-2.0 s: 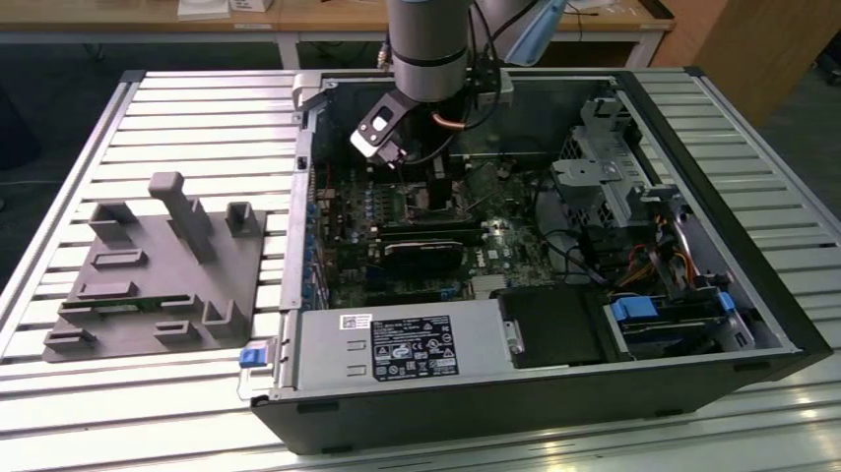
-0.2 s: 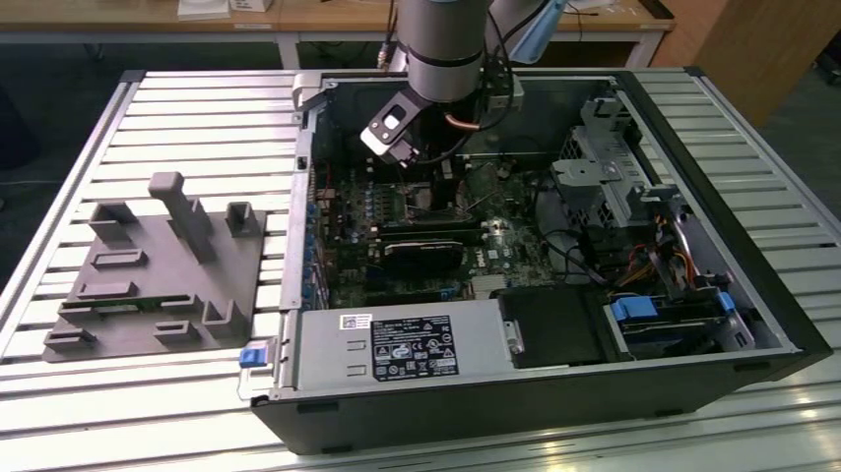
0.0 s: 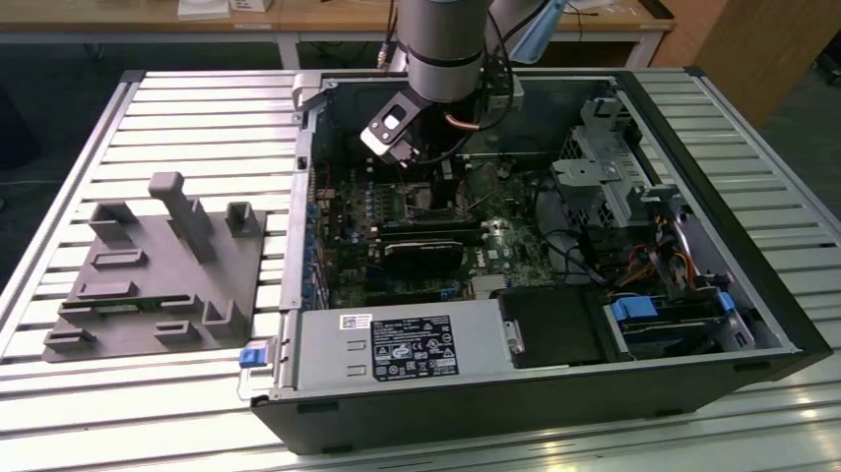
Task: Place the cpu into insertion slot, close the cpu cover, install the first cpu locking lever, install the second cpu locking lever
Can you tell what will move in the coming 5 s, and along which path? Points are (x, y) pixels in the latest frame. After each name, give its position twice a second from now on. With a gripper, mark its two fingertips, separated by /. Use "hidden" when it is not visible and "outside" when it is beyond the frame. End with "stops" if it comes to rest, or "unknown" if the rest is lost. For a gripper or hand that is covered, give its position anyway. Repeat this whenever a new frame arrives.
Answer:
gripper: (438, 213)/(433, 186) (437, 210)/(433, 191) (436, 205)/(434, 197) (435, 201)/(435, 201) stops

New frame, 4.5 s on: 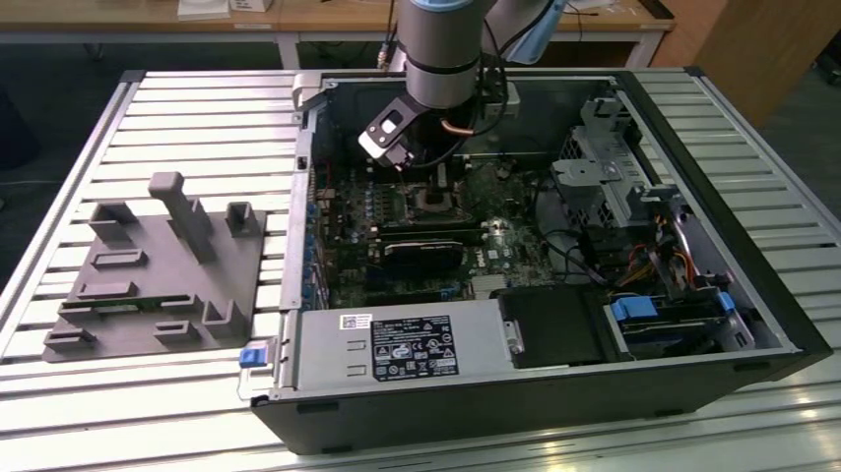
gripper: (434, 206)/(434, 205) (434, 205)/(434, 205) (434, 201)/(434, 200) (436, 193)/(436, 193) (437, 185)/(437, 185) stops

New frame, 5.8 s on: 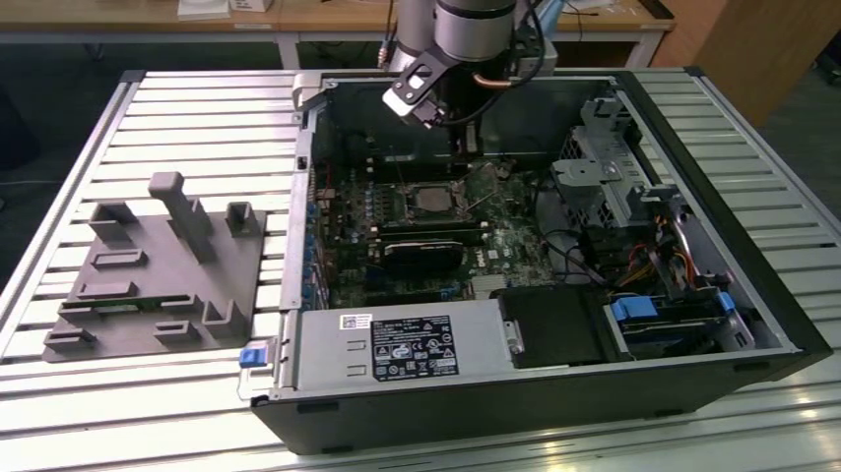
gripper: (457, 179)/(457, 178) (466, 178)/(466, 178) (466, 177)/(466, 176) (471, 176)/(471, 176) (486, 176)/(486, 175) (500, 175)/(500, 175) (509, 175)/(508, 174) (508, 179)/(508, 178) (507, 183)/(507, 183) stops

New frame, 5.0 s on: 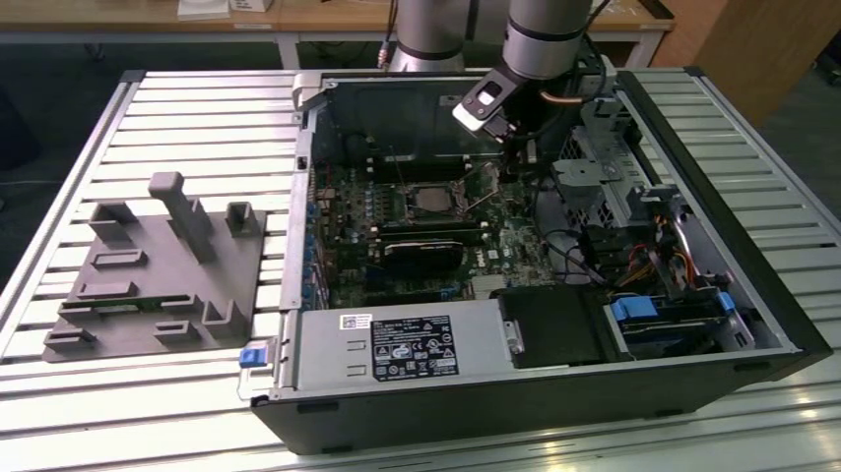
metal CPU socket cover: (480, 185) (478, 184) (476, 182) (472, 182) (467, 182) (462, 181) (455, 183) (446, 189) (438, 195) stops
gripper: (506, 187)/(506, 186) (500, 187)/(500, 187) (494, 187)/(494, 187) (488, 187)/(488, 187) (480, 188)/(480, 187) (472, 188)/(472, 188) (467, 188)/(467, 188) (465, 188)/(465, 188) (459, 189)/(459, 189) stops

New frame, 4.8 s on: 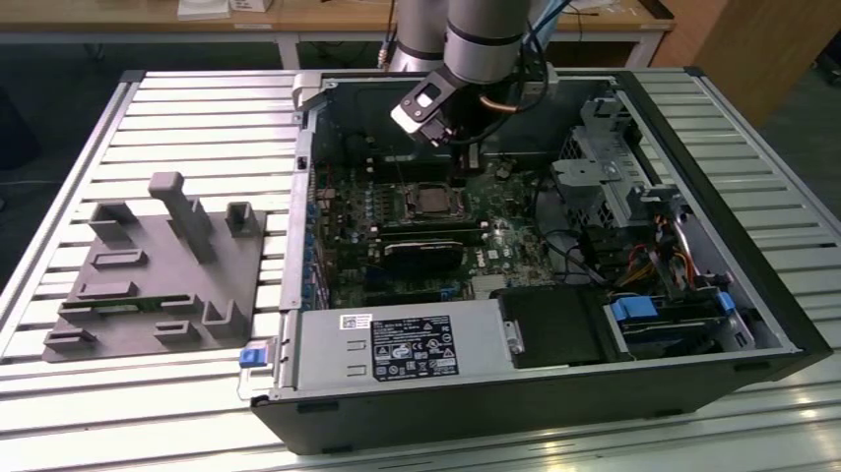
gripper: (456, 191)/(456, 191) (451, 195)/(451, 195) (445, 199)/(445, 198) (438, 201)/(438, 200) (432, 201)/(432, 201) stops

